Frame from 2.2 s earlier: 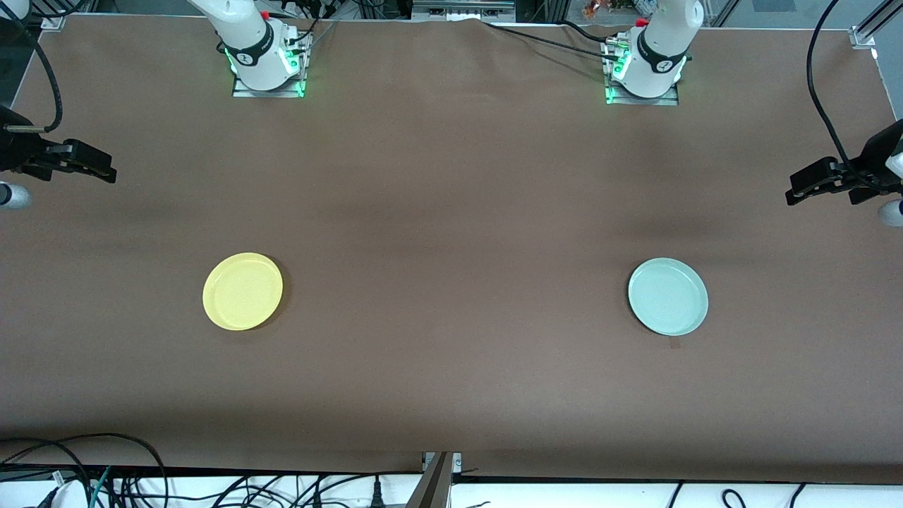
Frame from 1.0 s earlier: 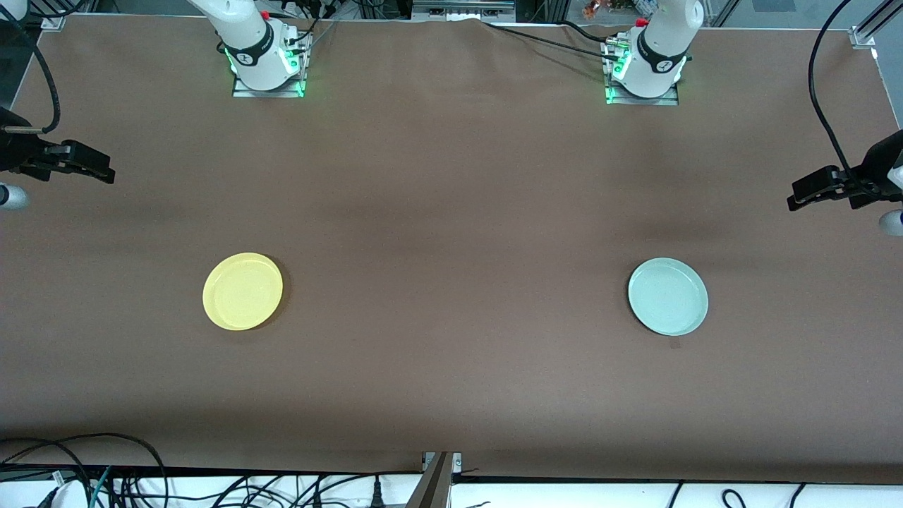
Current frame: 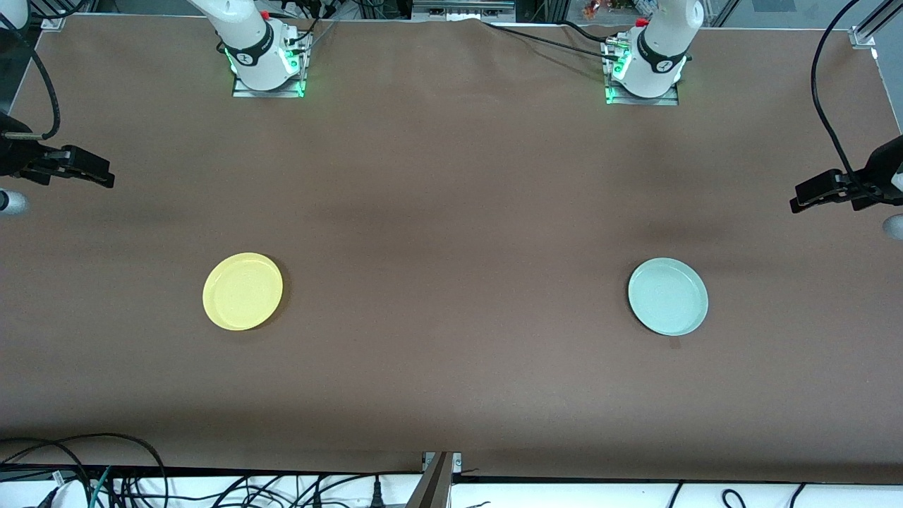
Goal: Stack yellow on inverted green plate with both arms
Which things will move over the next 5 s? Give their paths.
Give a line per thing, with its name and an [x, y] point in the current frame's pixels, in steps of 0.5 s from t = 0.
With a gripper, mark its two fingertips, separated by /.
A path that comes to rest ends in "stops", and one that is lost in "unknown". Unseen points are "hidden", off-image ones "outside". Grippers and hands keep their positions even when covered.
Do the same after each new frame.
robot's left gripper: [795, 207]/[851, 204] [797, 206]/[854, 203] [798, 206]/[855, 203] [798, 206]/[855, 203] [797, 207]/[853, 203] [791, 207]/[848, 203] [782, 207]/[839, 203] [745, 252]/[792, 249] [696, 281]/[735, 279] [692, 289]/[719, 288] [696, 292]/[716, 291]
robot's right gripper: [50, 179]/[109, 182] [49, 181]/[107, 183] [49, 181]/[107, 183] [49, 181]/[107, 183] [49, 181]/[108, 184] [50, 182]/[109, 185] [51, 183]/[109, 185] [50, 183]/[109, 186] [52, 185]/[110, 188] [56, 192]/[111, 196] [79, 218]/[130, 223]

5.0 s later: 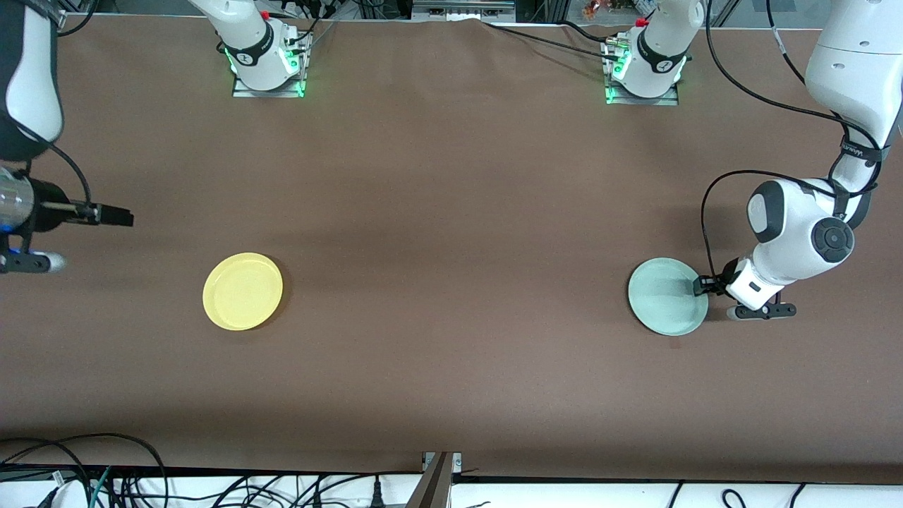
pale green plate: [667, 296] [667, 296] [667, 296] [667, 296] [667, 296] [667, 296] [669, 295] [671, 294] [677, 289] [686, 276] [684, 273]
robot's left gripper: [695, 292]/[717, 291] [696, 291]/[709, 291] [695, 293]/[710, 292] [699, 295]/[710, 295] [704, 295]/[709, 294] [701, 294]/[710, 294] [704, 294]/[705, 294] [704, 295]/[705, 295] [730, 287]/[731, 287] [744, 279]/[745, 279] [735, 274]/[736, 274]
robot's right gripper: [78, 216]/[129, 221] [128, 264]/[169, 269] [167, 287]/[202, 293] [184, 286]/[216, 289] [193, 284]/[220, 286] [207, 285]/[213, 286] [208, 287]/[209, 287] [209, 289]/[210, 289] [207, 291]/[208, 291] stops

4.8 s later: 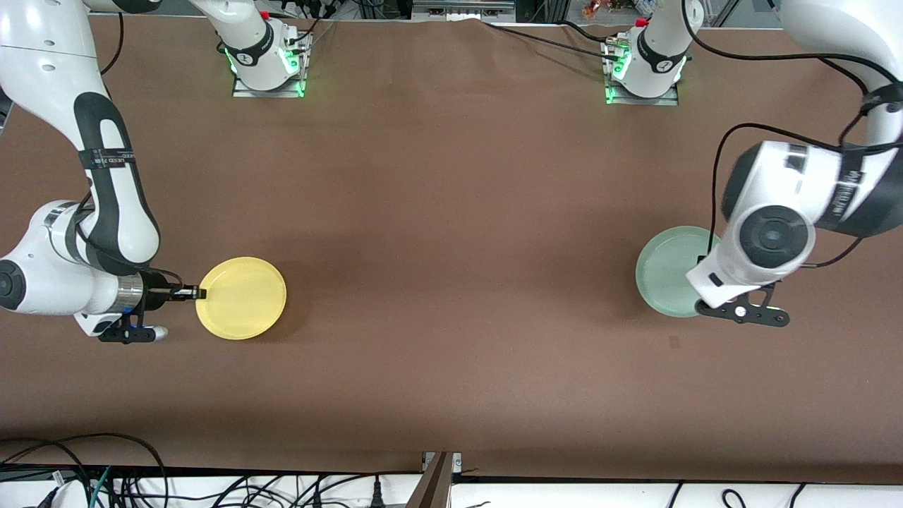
yellow plate: [241, 298] [236, 295] [224, 284] [210, 273] stops
pale green plate: [684, 271] [682, 274] [655, 267] [572, 251] [540, 250] [512, 252] [493, 247] [485, 237] [476, 228] [469, 233] [469, 236]
robot's left gripper: [732, 274]/[733, 274] [724, 277]/[724, 277] [693, 266]/[694, 266] [590, 241]/[591, 241] [548, 231]/[549, 231] [514, 232]/[514, 232] [496, 223]/[496, 223] [487, 208]/[487, 208] [474, 197]/[478, 190] [422, 189]/[448, 173] [414, 211]/[446, 195]
robot's right gripper: [202, 295]/[203, 295] [196, 293]/[197, 292] [183, 283]/[184, 283] [167, 274]/[167, 273] stops

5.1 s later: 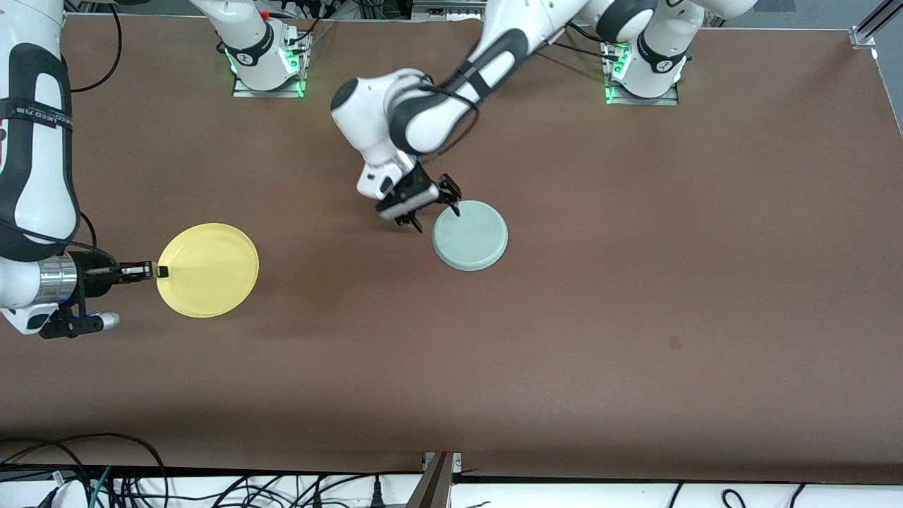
yellow plate: [207, 270] [250, 276] [329, 280] [418, 261] [467, 232] [467, 224] stops
robot's left gripper: [423, 228]/[457, 213] [467, 268]/[510, 258] [563, 297]/[611, 286] [673, 249]/[728, 245] [730, 180]/[788, 181] [774, 183]/[831, 186] [768, 185]/[827, 188] [780, 184]/[842, 185] [781, 186]/[839, 187] [782, 200]/[839, 201] [774, 204]/[831, 205]
robot's right gripper: [164, 272]/[166, 272] [202, 276]/[204, 276] [284, 278]/[285, 279] [381, 256]/[382, 256] [431, 223]/[432, 223] [431, 217]/[432, 217] [437, 217]/[438, 217] [408, 232]/[432, 234] [291, 259]/[334, 259] [178, 252]/[225, 249] [81, 197]/[138, 197]

